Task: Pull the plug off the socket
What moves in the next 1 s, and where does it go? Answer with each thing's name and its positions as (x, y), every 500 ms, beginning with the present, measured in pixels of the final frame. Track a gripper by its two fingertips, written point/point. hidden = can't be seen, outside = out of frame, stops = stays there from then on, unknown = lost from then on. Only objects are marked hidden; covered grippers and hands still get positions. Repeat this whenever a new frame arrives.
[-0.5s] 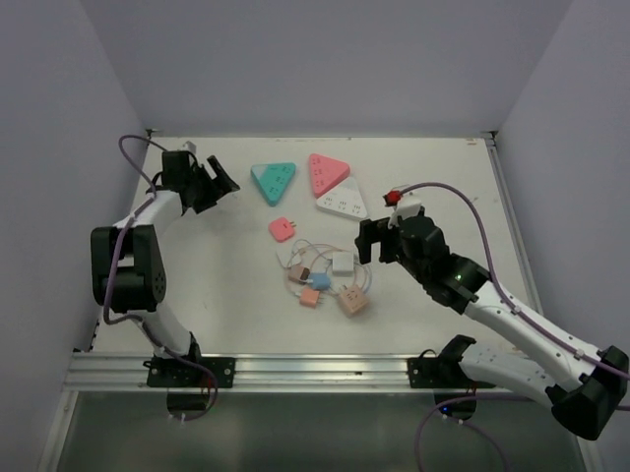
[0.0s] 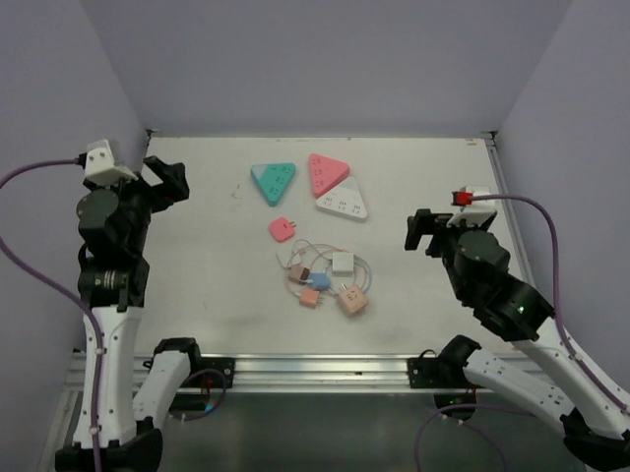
robot's left gripper: (143, 175)/(182, 164) (134, 226)/(173, 212) (135, 236)/(173, 220)
robot's right gripper: (410, 216)/(452, 215) (439, 230)/(480, 234) (432, 230)/(474, 232)

